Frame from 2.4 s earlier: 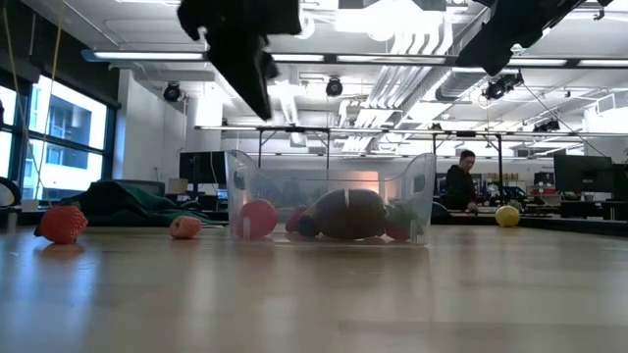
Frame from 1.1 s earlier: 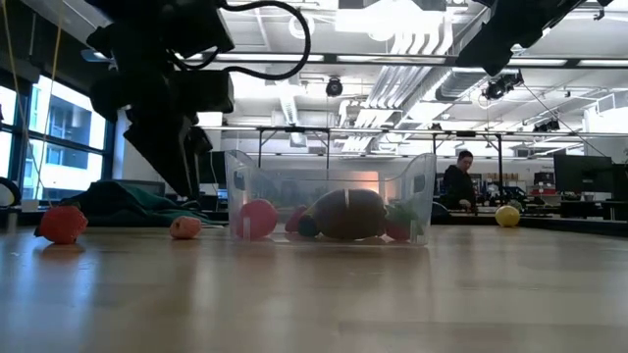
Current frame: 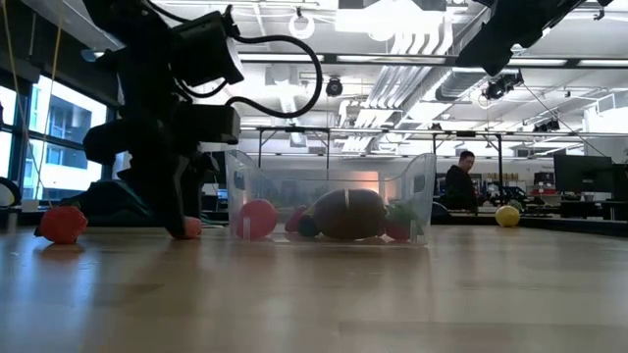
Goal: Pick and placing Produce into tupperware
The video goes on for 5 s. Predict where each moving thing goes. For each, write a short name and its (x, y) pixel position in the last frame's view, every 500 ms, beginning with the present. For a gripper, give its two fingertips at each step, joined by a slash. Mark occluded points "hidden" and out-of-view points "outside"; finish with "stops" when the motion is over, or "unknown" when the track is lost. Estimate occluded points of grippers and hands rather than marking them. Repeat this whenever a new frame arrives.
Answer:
small pink toy fruit: (186, 227) (188, 227) (190, 226) (217, 172) (263, 82) (283, 92) (286, 169) (291, 193) (289, 208) (282, 222) (281, 222)
robot's left gripper: (204, 232)/(193, 234) (202, 232)/(195, 234) (203, 232)/(197, 233) (214, 192)/(210, 193) (259, 55)/(258, 51) (307, 126)/(304, 125) (297, 180)/(292, 184) (302, 196)/(298, 200) (304, 199)/(299, 204) (313, 177)/(306, 180) (286, 74)/(277, 69)

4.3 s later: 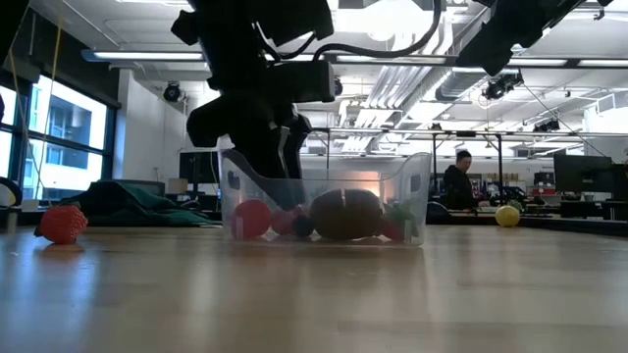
robot's left gripper: (305, 199)/(298, 205) (307, 113)/(300, 111) (228, 66)/(219, 61) (107, 164)/(85, 162) (118, 171)/(86, 169) (116, 195)/(56, 194) (110, 218)/(46, 218) (106, 228)/(41, 228) (108, 230)/(43, 231) (108, 230)/(44, 232) (103, 240)/(38, 241)

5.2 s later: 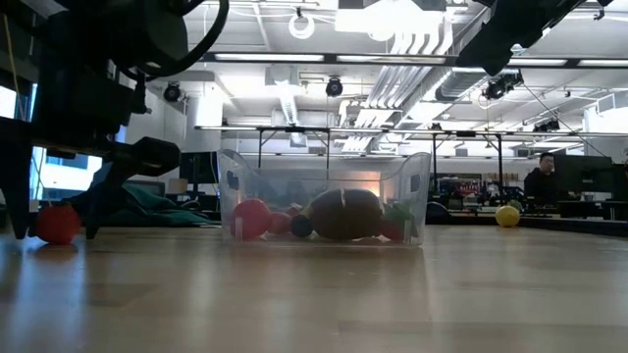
red toy strawberry: (56, 225) (57, 225) (71, 215) (167, 110) (268, 2) (303, 153) (301, 177) (289, 201) (285, 207) stops
robot's left gripper: (103, 240)/(45, 241) (95, 240)/(56, 241) (108, 232)/(69, 234) (198, 108)/(176, 111) (285, 6)/(275, 7) (319, 157)/(306, 158) (315, 184)/(301, 185) (316, 183)/(301, 184) (313, 177)/(287, 176) (288, 94)/(264, 83) (189, 58)/(150, 41)

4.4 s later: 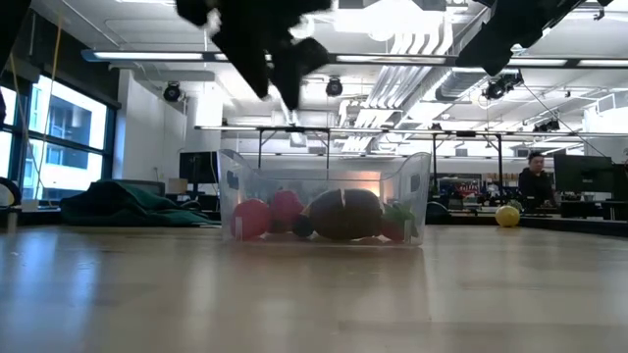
robot's left gripper: (297, 112)/(273, 103) (214, 57)/(179, 42) (68, 100)/(3, 79) outside (3, 185)/outside (12, 209)/outside (4, 225)/outside outside outside outside outside

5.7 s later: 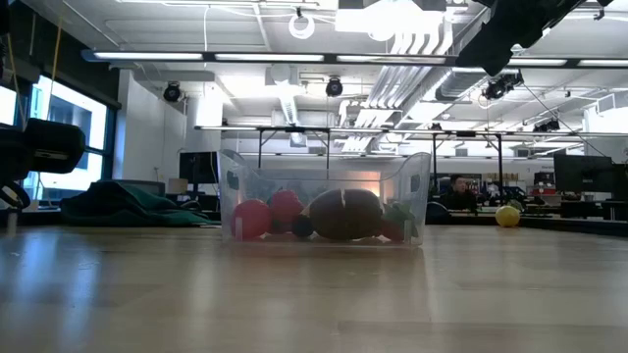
red toy strawberry: (285, 207) (285, 207) (285, 207) (285, 207) (285, 208) (287, 215) (289, 221) stops
green toy cabbage: hidden (14, 128) hidden (299, 49) (313, 154) (301, 174) (288, 195) (281, 207) stops
robot's left gripper: outside (64, 163)/outside outside (330, 87)/(306, 83) (336, 167)/(315, 166) (340, 181)/(319, 182) (340, 182)/(315, 182) (335, 133)/(313, 124) (257, 10)/outside (147, 10)/outside outside

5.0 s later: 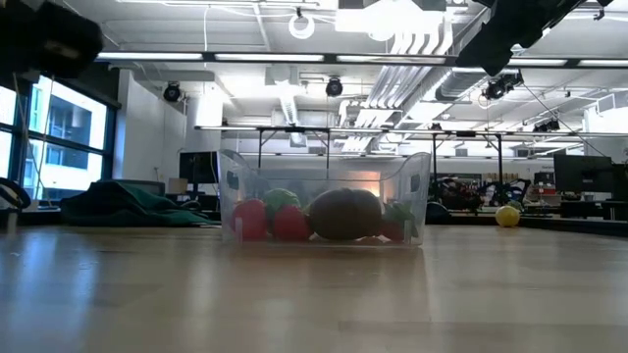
robot's left gripper: outside outside outside outside outside outside outside outside outside (119, 86)/(80, 83) outside

